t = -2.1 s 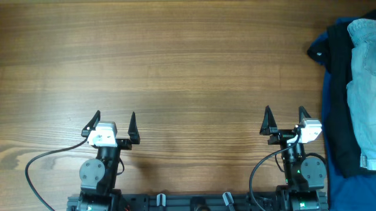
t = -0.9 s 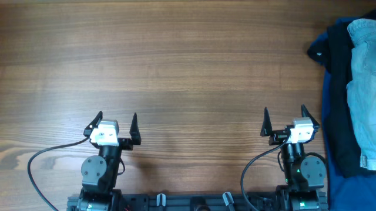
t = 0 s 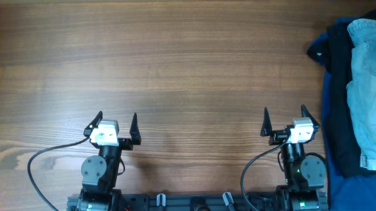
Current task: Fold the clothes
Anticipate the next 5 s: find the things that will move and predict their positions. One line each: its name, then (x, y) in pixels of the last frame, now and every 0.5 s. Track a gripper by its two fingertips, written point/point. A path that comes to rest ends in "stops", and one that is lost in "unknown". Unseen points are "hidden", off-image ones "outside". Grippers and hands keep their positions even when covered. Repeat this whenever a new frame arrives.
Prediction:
light blue denim shorts: (365, 94) (365, 94) (365, 94) (365, 94) (365, 94) (365, 94) (365, 94) (367, 87) (295, 77) (200, 78) (189, 81)
robot's right gripper: (267, 108)/(300, 105) (267, 108)/(300, 105) (266, 108)/(300, 104) (295, 101)/(346, 92) outside (371, 19)/outside (347, 38)/outside (369, 44)/(369, 45) (282, 8)/(283, 8) (139, 77)/(143, 75) (196, 54)/(216, 50)

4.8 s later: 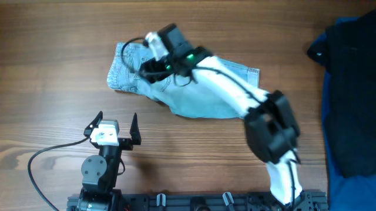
light blue denim shorts: (189, 81) (189, 81) (189, 81) (189, 81) (190, 78) (191, 75) stops
robot's left gripper: (103, 112)/(134, 114) (100, 111)/(132, 112) (95, 78)/(132, 83) (138, 61)/(143, 61) (135, 82)/(140, 82) (144, 90)/(144, 90) (135, 56)/(142, 56) (113, 45)/(134, 42) (114, 58)/(132, 55) (105, 60)/(121, 52) (121, 60)/(130, 56)
robot's right gripper: (140, 73)/(157, 63) (234, 58)/(258, 59) (248, 76)/(248, 76) (247, 82)/(247, 82) (247, 77)/(248, 77) (253, 55)/(256, 55) (265, 78)/(265, 78) (258, 90)/(259, 90) stops

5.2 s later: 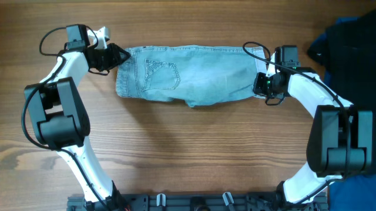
light blue denim shorts: (192, 74) (191, 74) (190, 75) (189, 75) (187, 73) (191, 94) (189, 106) (189, 109) (188, 111) (188, 112) (189, 104)
robot's left gripper: (126, 57)/(130, 55) (127, 55)/(128, 55) (127, 56)/(127, 56) (126, 56)/(127, 56) (123, 52)/(124, 51) (120, 90)/(120, 90) (123, 114)/(124, 114) (126, 142)/(150, 133) (117, 101)/(139, 94) (131, 99)/(131, 99) (126, 104)/(126, 104)
robot's right gripper: (256, 89)/(259, 90) (261, 49)/(274, 50) (256, 52)/(266, 52) (253, 51)/(261, 51) (259, 50)/(260, 50) (266, 101)/(266, 101) (264, 128)/(265, 128) (262, 109)/(278, 114) (243, 43)/(252, 43) (232, 77)/(233, 77) (231, 74)/(231, 74)

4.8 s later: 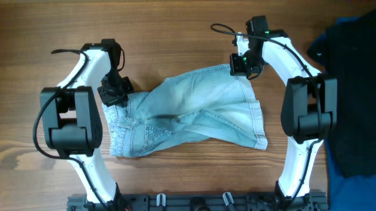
light blue denim shorts: (188, 112) (191, 91) (194, 70) (194, 66) (194, 66) (195, 68) (196, 74) (197, 78) (197, 78) (196, 80) (195, 85)
robot's left gripper: (125, 106)/(125, 106) (127, 79)/(127, 79) (129, 40)/(129, 40) (101, 37)/(122, 30) (82, 66)/(107, 51) (82, 65)/(108, 50) (83, 64)/(108, 50) (123, 60)/(144, 53) (140, 68)/(150, 66) (140, 87)/(140, 87) (133, 128)/(134, 128)
robot's right gripper: (232, 73)/(232, 73) (235, 62)/(235, 62) (243, 32)/(243, 32) (242, 29)/(256, 24) (199, 68)/(209, 57) (200, 100)/(201, 99) (194, 133)/(204, 123) (217, 100)/(240, 90) (223, 97)/(247, 88) (223, 97)/(248, 88) (225, 100)/(250, 92)

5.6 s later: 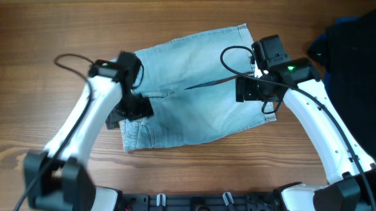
light blue denim shorts: (194, 91) (194, 91) (194, 91) (194, 86) (192, 77) (190, 77) (190, 77) (195, 75) (199, 73) stops
robot's left gripper: (121, 124)/(147, 116) (138, 88)/(153, 83) (132, 96)/(147, 91) (126, 101)/(134, 96) (126, 69)/(132, 66) (119, 51)/(131, 46) (131, 72)/(141, 68) (131, 65)/(140, 62) (152, 86)/(152, 86) (151, 93)/(151, 93) (150, 68)/(151, 68)
robot's right gripper: (239, 94)/(269, 94) (266, 73)/(282, 74) (258, 72)/(270, 71) (264, 56)/(265, 56) (259, 55)/(260, 55) (247, 78)/(248, 79) (253, 83)/(253, 83) (270, 66)/(276, 67) (260, 103)/(262, 103) (274, 115)/(275, 115) (232, 67)/(232, 67)

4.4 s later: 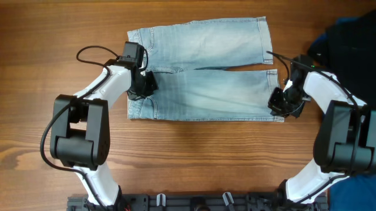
robot's left gripper: (151, 93)/(151, 93) (147, 66)/(147, 65) (153, 75)/(153, 75) (150, 71)/(150, 71) (137, 62)/(138, 61) (120, 53)/(120, 53) (119, 98)/(124, 96) (119, 100)/(125, 97) (118, 104)/(126, 100) (128, 122)/(139, 114) (130, 124)/(139, 115)
robot's right gripper: (274, 114)/(275, 115) (254, 70)/(254, 70) (213, 82)/(213, 82) (254, 38)/(255, 38) (264, 62)/(266, 62) (278, 70)/(282, 71) (269, 114)/(285, 122) (270, 109)/(281, 118) (273, 117)/(274, 117) stops

